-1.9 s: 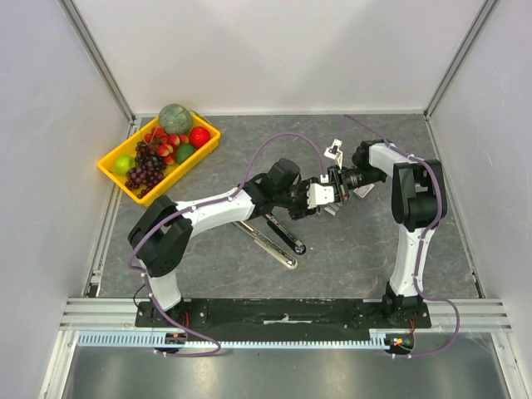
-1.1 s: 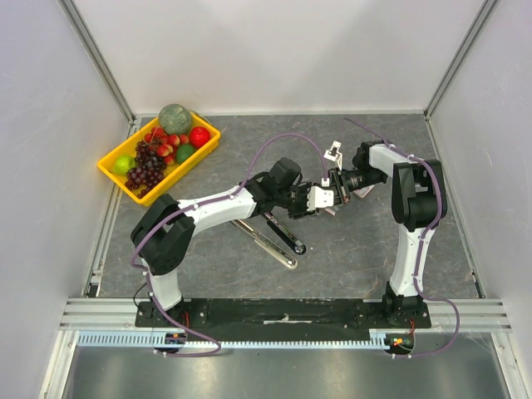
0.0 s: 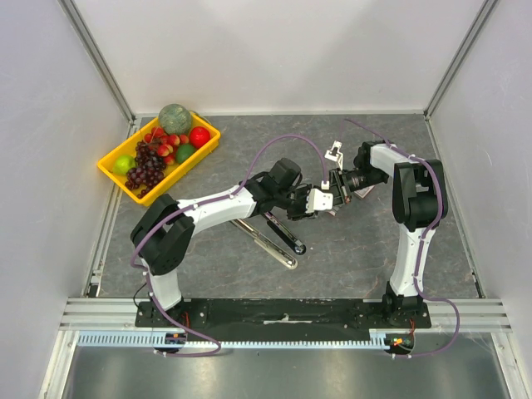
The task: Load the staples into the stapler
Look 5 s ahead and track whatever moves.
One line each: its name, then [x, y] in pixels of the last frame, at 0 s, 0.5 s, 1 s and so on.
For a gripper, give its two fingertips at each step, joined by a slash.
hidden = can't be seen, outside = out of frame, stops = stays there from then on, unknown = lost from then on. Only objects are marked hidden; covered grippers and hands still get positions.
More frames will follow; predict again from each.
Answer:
robot's left gripper: [316, 207]/[316, 217] [317, 206]/[316, 217] [317, 207]/[317, 212] [317, 210]/[317, 212] [318, 215]/[318, 216] [317, 220]/[317, 220] [315, 223]/[315, 223] [319, 218]/[319, 218] [321, 222]/[321, 222] [323, 219]/[323, 219] [323, 218]/[323, 218]
robot's right gripper: [316, 207]/[316, 207] [316, 207]/[316, 206] [316, 207]/[316, 207] [317, 208]/[317, 208] [318, 205]/[318, 205] [324, 200]/[324, 198] [352, 201]/[354, 193] [358, 213]/[360, 198] [331, 222]/[330, 206] [328, 224]/[328, 209] [326, 220]/[326, 209]

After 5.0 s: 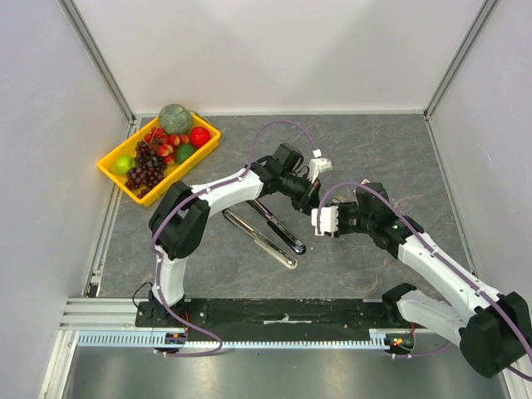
robot's left gripper: [323, 218]/[323, 218] [323, 218]/[323, 218] [324, 218]/[324, 218] [322, 217]/[325, 219] [292, 190]/[300, 197] [249, 173]/[257, 189] [251, 167]/[254, 184] [244, 168]/[249, 184] [226, 166]/[236, 179] [225, 168]/[236, 180] [224, 172]/[236, 184]
robot's right gripper: [326, 220]/[326, 209] [325, 219]/[326, 211] [326, 215]/[326, 211] [326, 216]/[326, 213] [323, 213]/[323, 210] [306, 221]/[307, 219] [295, 231]/[296, 229] [290, 235]/[291, 234] stops

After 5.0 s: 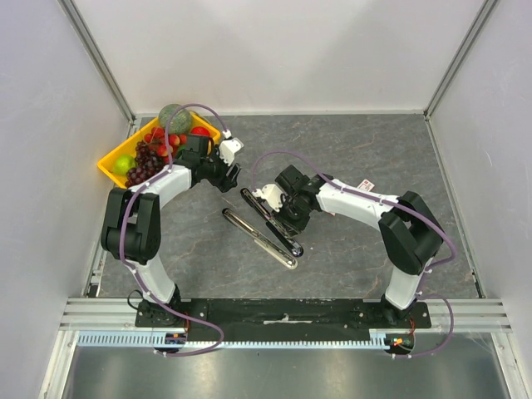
black stapler: [272, 223] [272, 223] [272, 223] [272, 223] [272, 222] [274, 216] stops
strip of staples: [292, 236] [291, 238] [291, 239] [291, 239] [293, 236] [295, 228] [296, 225] stops
robot's right gripper: [290, 234]/[291, 233] [288, 235]/[289, 234] [287, 236]/[288, 234] [288, 237]/[289, 235] [291, 236]/[292, 234] [294, 227]/[295, 225] [295, 223]/[296, 222] stops

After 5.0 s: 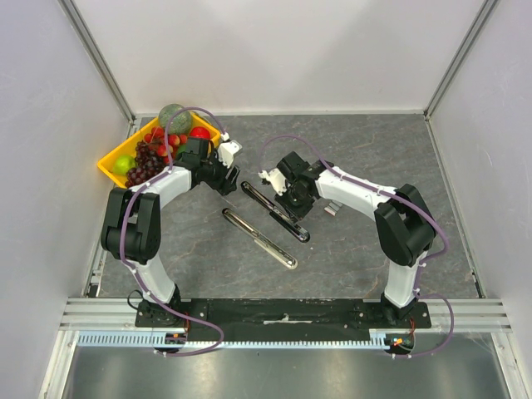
robot's right gripper: [294, 221]/[295, 220] [295, 224]/[296, 223] [295, 224]/[296, 223] [295, 224]/[296, 223] [294, 225]/[297, 222] [293, 226]/[297, 222] [292, 227]/[298, 221] [296, 216]/[302, 210] [296, 219]/[302, 212] [293, 219]/[299, 212] [295, 224]/[301, 217]

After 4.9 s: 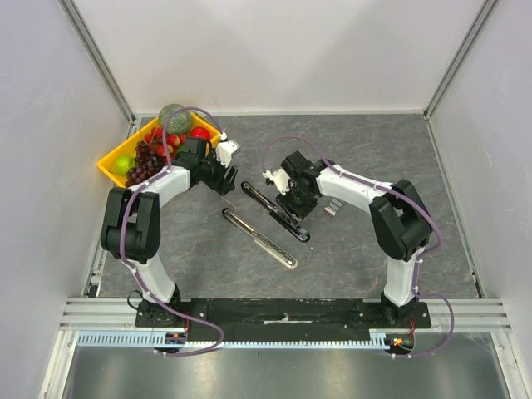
strip of staples: [296, 224] [294, 226] [294, 226] [292, 226] [292, 226] [293, 223] [296, 216] [298, 213] stops
robot's left gripper: [221, 177]/[233, 187] [221, 177]/[233, 187] [227, 172]/[238, 182] [228, 174]/[240, 183] [228, 177]/[239, 186] [229, 177]/[240, 186] [233, 181]/[241, 193] [237, 177]/[238, 193] [235, 187]/[234, 194] [236, 193]/[236, 193] [241, 192]/[240, 198]
robot's right gripper: [294, 224]/[301, 217] [291, 210]/[297, 202] [311, 240]/[315, 230] [301, 236]/[304, 225] [301, 238]/[304, 226] [301, 234]/[304, 226] [309, 221]/[310, 216] [312, 219]/[313, 213] stops

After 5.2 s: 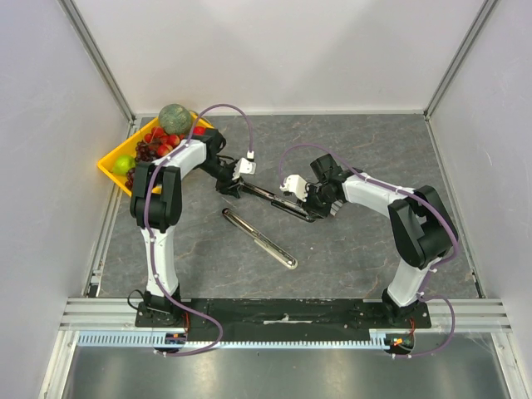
black stapler: [277, 202] [274, 204] [274, 204] [274, 204] [275, 202] [279, 197] [287, 201] stops
robot's left gripper: [241, 190]/[240, 197] [237, 170]/[235, 182] [241, 178]/[238, 194] [237, 190]/[236, 193] [238, 187]/[237, 191] [250, 177]/[249, 181] [278, 183]/[277, 188] [270, 159]/[269, 178] [275, 176]/[271, 193] [279, 186]/[278, 192] [281, 187]/[279, 193]

